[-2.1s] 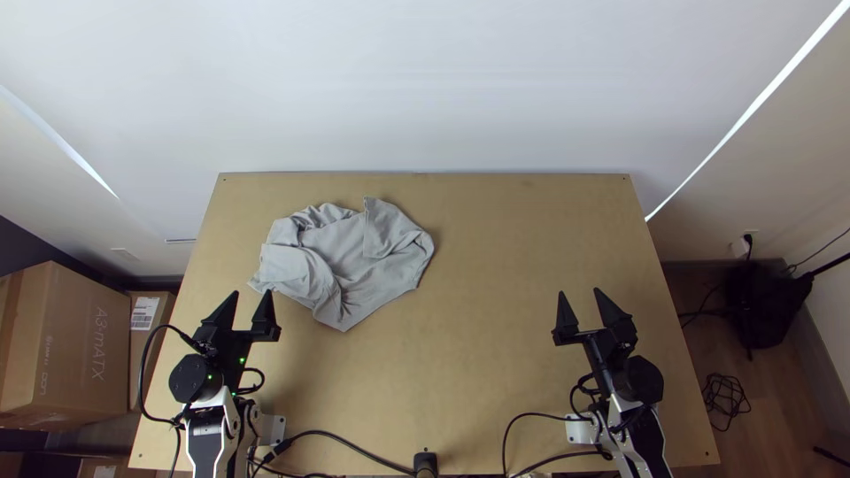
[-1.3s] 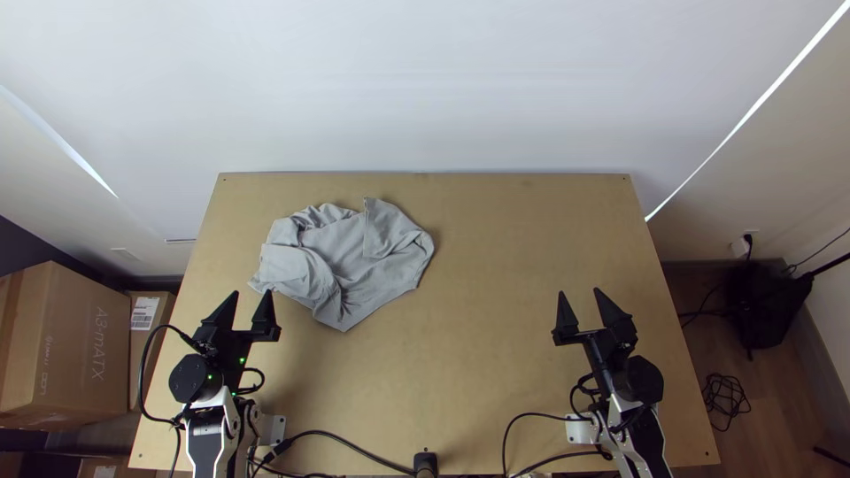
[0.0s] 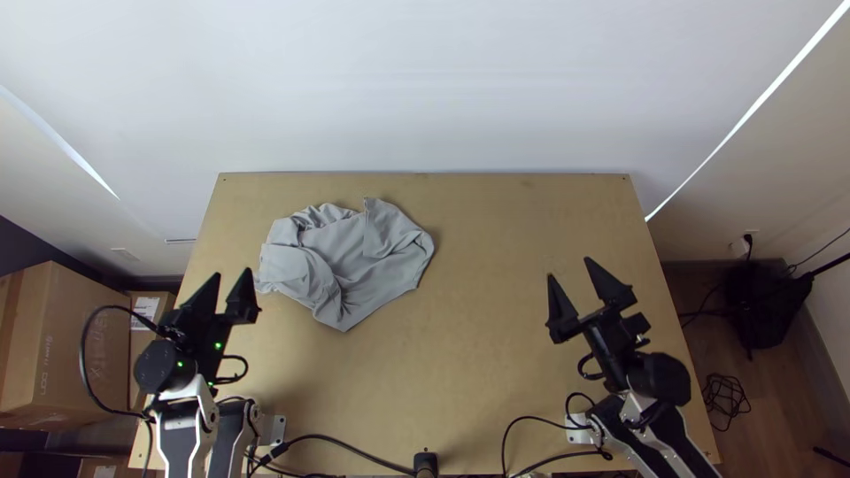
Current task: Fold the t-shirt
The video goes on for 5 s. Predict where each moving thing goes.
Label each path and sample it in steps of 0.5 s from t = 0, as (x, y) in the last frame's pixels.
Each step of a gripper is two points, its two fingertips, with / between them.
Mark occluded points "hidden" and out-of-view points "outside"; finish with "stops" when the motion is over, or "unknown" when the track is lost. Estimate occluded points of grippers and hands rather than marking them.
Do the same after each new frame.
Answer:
grey t-shirt: (345, 260) (345, 260) (345, 260) (345, 260) (345, 260) (347, 258) (357, 251) (384, 248) (396, 247) (400, 248) (405, 245)
robot's left gripper: (223, 273)/(257, 269) (181, 231)/(216, 217) (164, 259)/(199, 240) (169, 286)/(205, 266) (162, 290)/(201, 270) (168, 286)/(204, 266) (220, 262)/(253, 247) (266, 245)/(299, 236) (305, 234)/(337, 228) (330, 242)/(360, 238) (287, 192)/(321, 184)
robot's right gripper: (546, 272)/(586, 254) (451, 218)/(489, 192) (351, 257)/(382, 226) (311, 296)/(337, 269) (303, 298)/(330, 276) (331, 278)/(360, 260) (401, 249)/(433, 237) (464, 232)/(496, 228) (496, 229)/(528, 229) (502, 227)/(535, 227) (516, 207)/(549, 208)

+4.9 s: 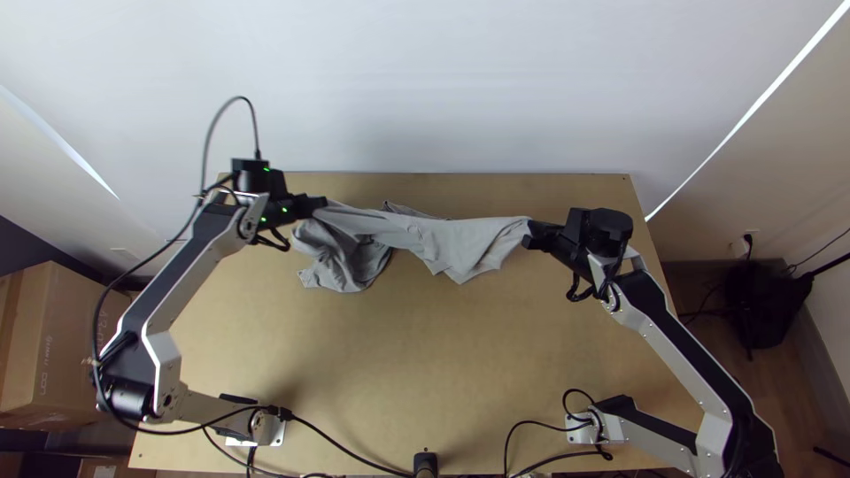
grey t-shirt: (404, 246) (411, 244) (411, 254) (398, 280) stops
robot's left gripper: (299, 208)/(331, 201) (228, 148)/(267, 137) (281, 273)/(316, 271) (316, 342)/(346, 354) (300, 327)/(331, 337) (286, 332)/(315, 348) (300, 331)/(326, 347) (308, 339)/(334, 355) (280, 317)/(309, 330) (272, 343)/(295, 366) (295, 308)/(319, 314)
robot's right gripper: (513, 217)/(546, 219) (553, 170)/(588, 165) (531, 219)/(564, 216) (520, 243)/(551, 247) (528, 254)/(559, 260) (532, 251)/(563, 258) (528, 250)/(559, 257) (530, 249)/(560, 256) stops

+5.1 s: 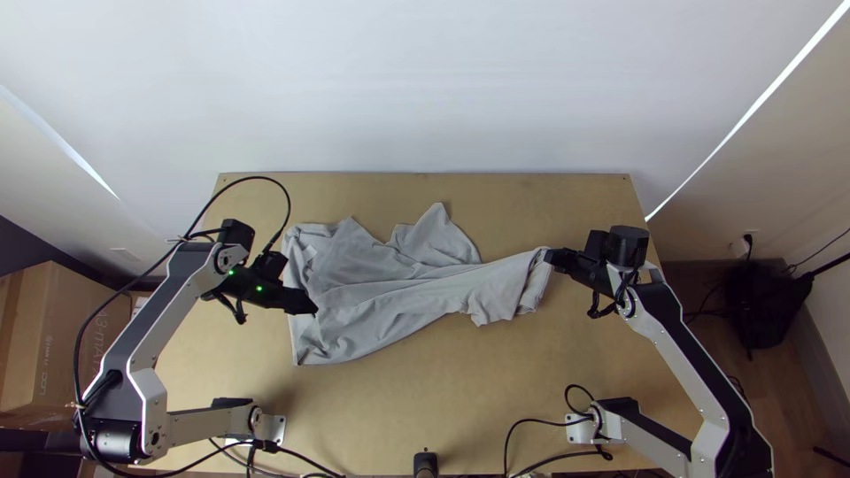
grey t-shirt: (397, 285) (397, 285) (397, 285) (405, 245) (415, 194) (425, 143) (429, 217) (426, 301) (417, 344) (418, 325) (416, 305)
robot's left gripper: (298, 308)/(323, 314) (305, 302)/(330, 306) (317, 313)/(342, 319) (294, 264)/(321, 263) (247, 182)/(286, 180) (174, 79)/(227, 72) outside/(61, 50) (118, 175)/(171, 167) (270, 239)/(270, 239) (297, 221)/(297, 221) (300, 192)/(329, 187)
robot's right gripper: (533, 245)/(562, 254) (533, 242)/(562, 252) (533, 242)/(561, 251) (532, 236)/(560, 246) (545, 166)/(576, 178) (632, 48)/(669, 60) (832, 97)/outside (700, 154)/(734, 143) (541, 233)/(570, 236) (519, 211)/(546, 221) (509, 184)/(534, 194)

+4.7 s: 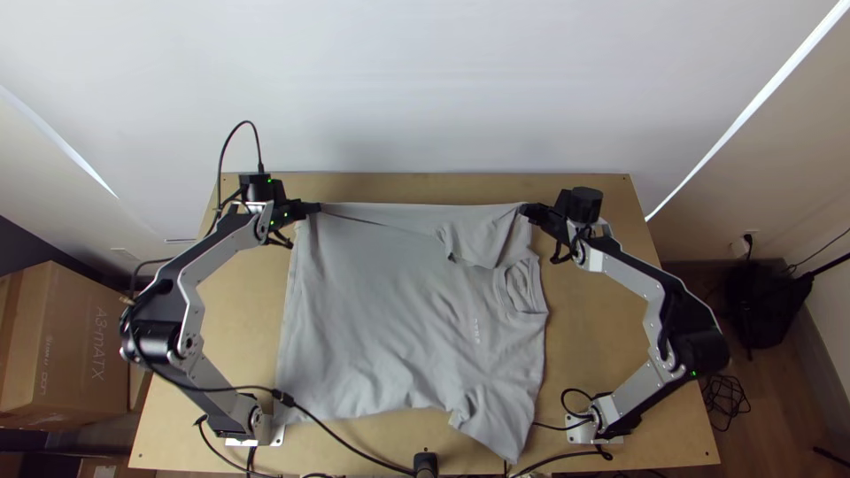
grey t-shirt: (417, 315) (416, 299) (414, 287) stops
robot's left gripper: (290, 210)/(317, 206) (305, 182)/(334, 176) (296, 156)/(327, 149) (256, 143)/(292, 132) (234, 201)/(271, 190) (239, 262)/(275, 255) (239, 263)/(275, 256) (240, 286)/(277, 283) (227, 347)/(262, 359) (248, 355)/(276, 377) (264, 361)/(290, 384)
robot's right gripper: (514, 198)/(540, 208) (513, 173)/(537, 182) (541, 153)/(567, 166) (601, 157)/(628, 178) (581, 263)/(610, 286) (542, 323)/(573, 341) (524, 332)/(555, 346) (514, 341)/(545, 351) (514, 339)/(545, 349) (515, 335)/(545, 345) (518, 332)/(548, 342)

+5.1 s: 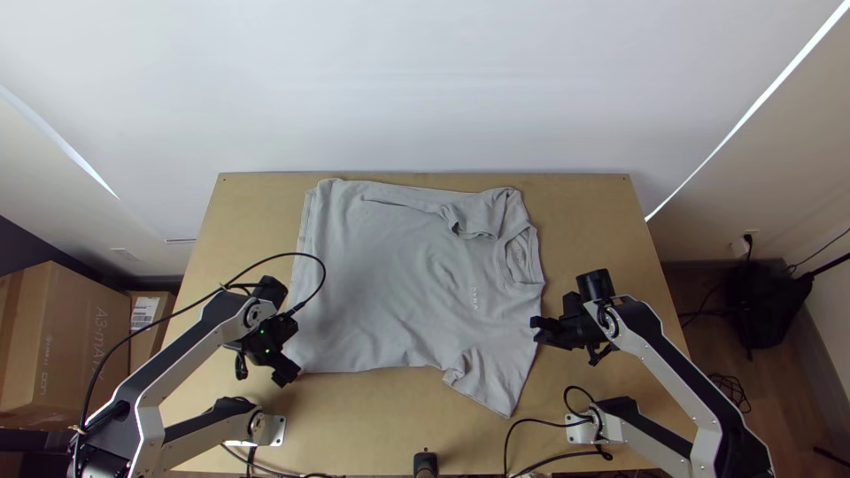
grey t-shirt: (416, 287) (416, 287) (417, 285) (426, 260) (418, 219) (426, 184) (430, 167) (437, 264) (429, 361) (429, 342) (430, 325)
robot's left gripper: (265, 362)/(291, 385) (269, 362)/(296, 383) (282, 360)/(307, 380) (272, 284)/(306, 292) (243, 208)/(282, 206) (162, 96)/(214, 89) (50, 58)/(115, 46) outside (232, 256)/(271, 254) (264, 248)/(297, 244) (278, 232)/(308, 227)
robot's right gripper: (518, 332)/(549, 343) (519, 332)/(549, 342) (522, 329)/(552, 340) (541, 299)/(569, 311) (572, 212)/(603, 218) (630, 99)/(674, 104) (771, 80)/(823, 80) outside (576, 236)/(607, 237) (532, 237)/(560, 242) (523, 206)/(550, 214)

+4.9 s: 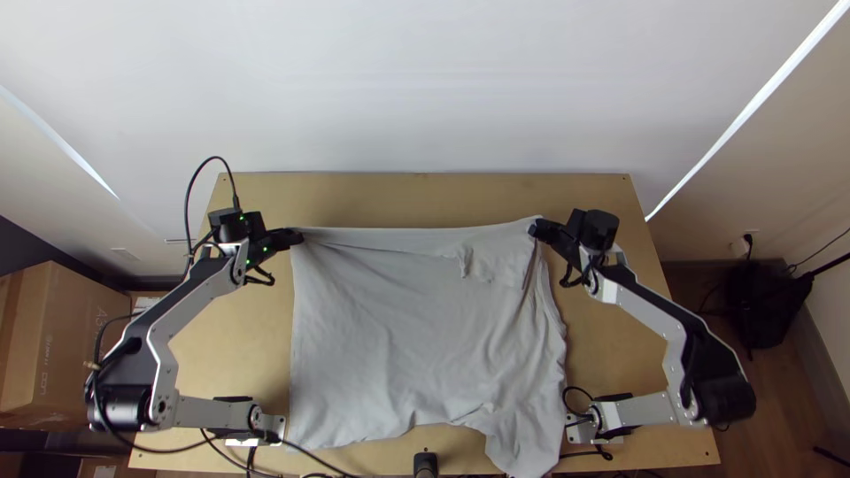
grey t-shirt: (429, 331) (433, 301) (434, 294) (435, 295) (436, 302) stops
robot's left gripper: (276, 235)/(306, 230) (288, 213)/(317, 209) (297, 211)/(324, 205) (292, 219)/(320, 213) (290, 247)/(318, 241) (291, 270)/(320, 265) (266, 261)/(298, 257) (256, 261)/(289, 258) (254, 261)/(288, 257) (254, 262)/(288, 259) (288, 287)/(321, 300)
robot's right gripper: (524, 213)/(551, 220) (515, 184)/(541, 192) (512, 173)/(538, 183) (518, 182)/(544, 194) (526, 197)/(553, 209) (527, 230)/(555, 241) (557, 258)/(589, 272) (550, 342)/(582, 356) (543, 345)/(574, 357) (533, 363)/(566, 372) (530, 374)/(564, 380)

